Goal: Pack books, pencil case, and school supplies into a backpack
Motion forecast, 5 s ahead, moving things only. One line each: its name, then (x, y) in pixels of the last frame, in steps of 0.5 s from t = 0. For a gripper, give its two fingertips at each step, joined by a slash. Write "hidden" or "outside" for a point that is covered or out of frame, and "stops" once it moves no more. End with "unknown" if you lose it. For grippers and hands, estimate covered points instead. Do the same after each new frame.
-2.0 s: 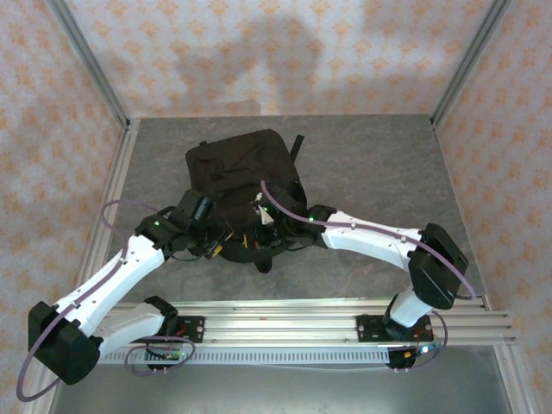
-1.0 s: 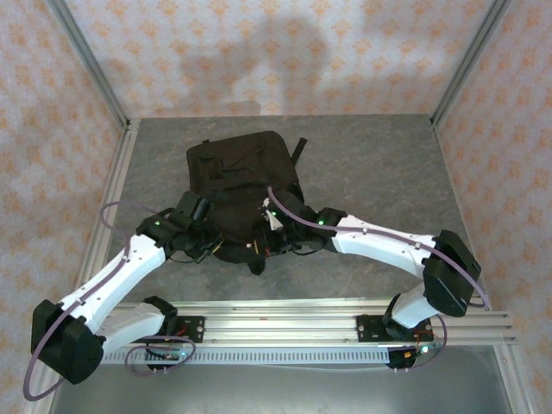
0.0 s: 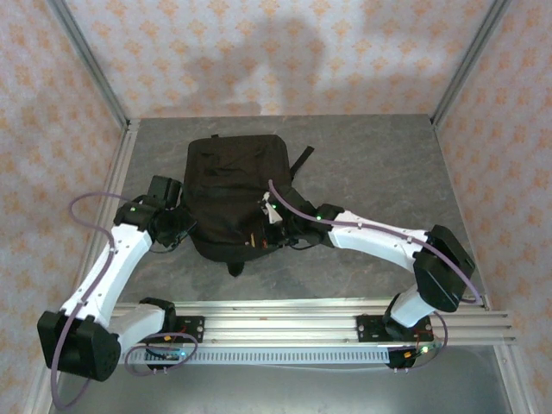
black backpack: (237, 197) (237, 196) (236, 196) (234, 197) (232, 199) (229, 200) (228, 200) (226, 200) stops
robot's left gripper: (184, 236)/(194, 227) (202, 246)/(217, 235) (211, 247)/(219, 241) (209, 242)/(209, 242) (202, 244)/(202, 244) (197, 245)/(197, 245) (190, 246)/(190, 246) (182, 241)/(182, 241) (166, 240)/(180, 229) (186, 264)/(201, 243) (202, 254)/(209, 244)
robot's right gripper: (251, 245)/(251, 245) (243, 241)/(243, 241) (238, 245)/(238, 245) (233, 244)/(233, 244) (241, 250)/(241, 250) (247, 245)/(247, 245) (251, 245)/(251, 245) (246, 246)/(246, 246) (225, 247)/(225, 247) stops

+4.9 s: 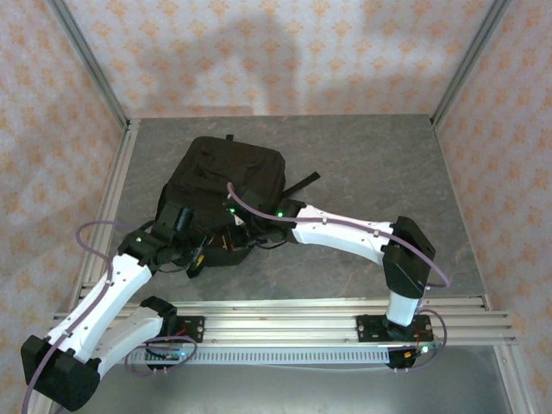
black backpack: (222, 201) (222, 201) (222, 201) (222, 201) (222, 201) (223, 201) (223, 201) (223, 200) (223, 199) (224, 199) (246, 201)
robot's left gripper: (202, 255)/(211, 241) (204, 252)/(205, 251) (204, 252)/(204, 252) (202, 253)/(202, 252) (201, 253)/(201, 253) (204, 256)/(217, 243) (220, 253)/(220, 253) (219, 251)/(219, 251) (219, 251)/(219, 251) (220, 250)/(220, 250) (264, 245)/(264, 245)
robot's right gripper: (225, 247)/(225, 247) (231, 249)/(231, 249) (242, 246)/(242, 246) (255, 237)/(255, 237) (259, 232)/(259, 232) (259, 232)/(259, 232) (260, 231)/(260, 231) (264, 227)/(264, 227) (269, 220)/(269, 220) (275, 215)/(275, 215) (303, 203)/(303, 203)

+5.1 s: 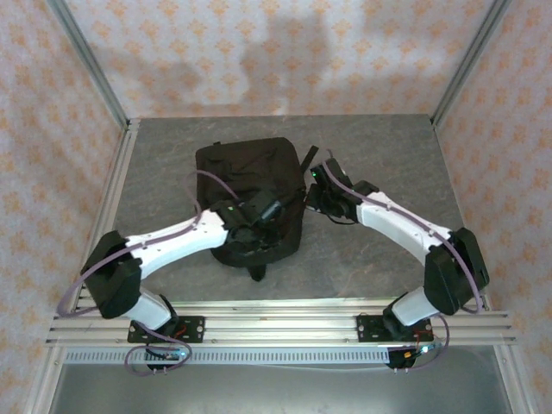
black backpack: (251, 201) (263, 206) (268, 210) stops
robot's left gripper: (275, 246)/(275, 246) (278, 254)/(296, 253) (226, 219)/(256, 217) (197, 208)/(231, 209) (190, 181)/(226, 184) (156, 182)/(190, 181) (153, 206)/(185, 202) (170, 190)/(200, 190) (172, 190)/(202, 190) (170, 192)/(200, 192) (167, 193)/(197, 191)
robot's right gripper: (309, 202)/(309, 202) (324, 212)/(324, 212) (328, 222)/(328, 222) (322, 219)/(334, 221) (323, 168)/(358, 165) (324, 165)/(359, 152) (370, 175)/(404, 174) (368, 199)/(398, 198) (366, 190)/(396, 189) stops

